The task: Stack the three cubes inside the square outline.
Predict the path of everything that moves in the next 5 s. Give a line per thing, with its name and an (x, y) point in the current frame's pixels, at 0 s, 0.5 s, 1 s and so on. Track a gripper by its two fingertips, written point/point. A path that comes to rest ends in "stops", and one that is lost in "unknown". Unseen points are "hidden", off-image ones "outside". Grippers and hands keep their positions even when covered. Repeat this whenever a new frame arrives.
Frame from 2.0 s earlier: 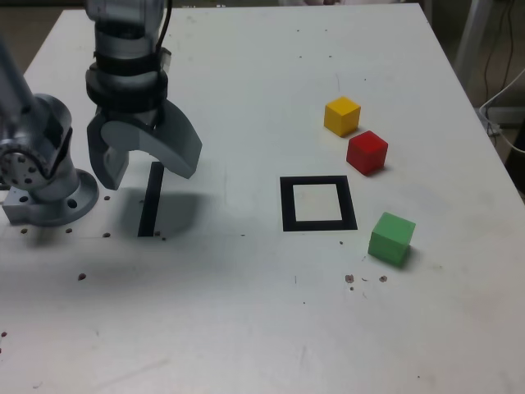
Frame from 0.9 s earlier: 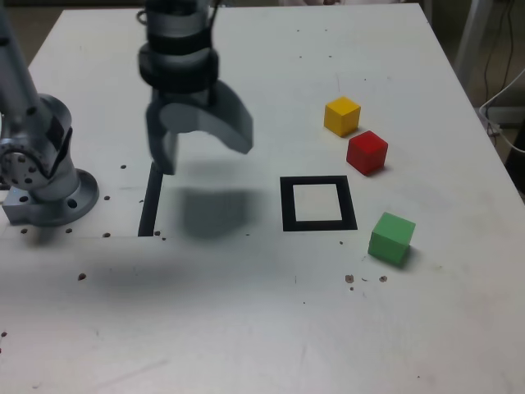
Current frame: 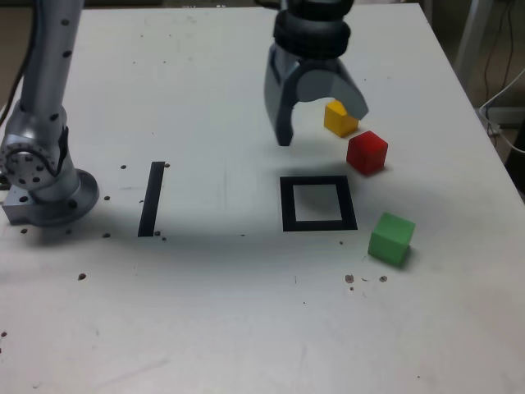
red cube: (367, 153) (367, 153) (367, 153) (365, 153) (360, 153) (346, 151) (323, 160) (320, 175) (317, 189) (316, 193) (316, 194)
gripper: (349, 136)/(284, 136) (378, 142)/(317, 143) (396, 154)/(337, 154) (388, 172)/(344, 171) (362, 170)/(343, 169) (353, 170)/(335, 169) (330, 180)/(309, 177) (314, 209)/(292, 205) (323, 214)/(299, 209) (365, 218)/(295, 205) (350, 176)/(284, 166)

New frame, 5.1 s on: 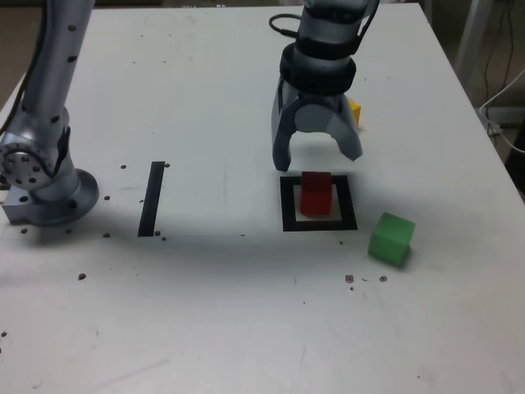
yellow cube: (342, 117) (342, 117) (342, 117) (342, 117) (342, 116) (339, 116) (331, 117) (321, 130) (314, 152) (316, 163) (318, 167)
gripper: (352, 169)/(286, 160) (367, 114)/(307, 115) (374, 118)/(321, 117) (364, 139)/(326, 137) (346, 136)/(329, 135) (345, 133)/(329, 132) (341, 126)/(322, 124) (320, 155)/(299, 151) (318, 174)/(296, 169) (320, 185)/(298, 179) (336, 190)/(303, 182)

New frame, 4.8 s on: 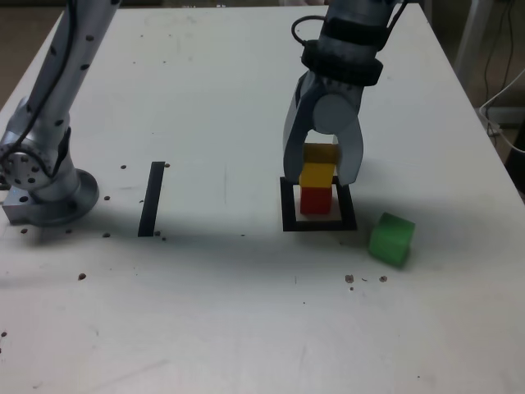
green cube: (391, 239) (391, 239) (391, 239) (391, 239) (391, 239) (391, 239) (391, 239) (391, 239) (387, 239) (376, 236) (382, 208)
gripper: (323, 186)/(301, 181) (360, 198)/(299, 182) (365, 184)/(293, 168) (388, 160)/(312, 147) (426, 177)/(344, 157) (445, 226)/(362, 197) (434, 255)/(358, 220) (420, 267)/(360, 238) (387, 255)/(360, 241) (383, 253)/(360, 242) (391, 226)/(368, 216)

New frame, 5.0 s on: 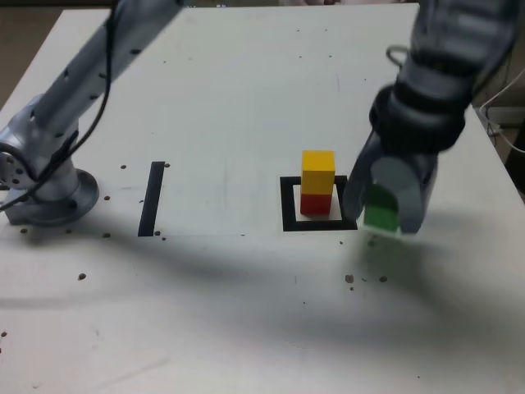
green cube: (382, 208) (372, 153) (323, 139) (315, 142) (317, 146) stops
gripper: (391, 226)/(368, 216) (387, 168)/(361, 162) (334, 153)/(309, 148) (324, 155)/(299, 151) (328, 164)/(301, 158) (368, 173)/(295, 156) (335, 141)/(259, 128) (254, 148)/(179, 131) (198, 177)/(126, 160) (187, 195)/(116, 180) (190, 194)/(119, 180)

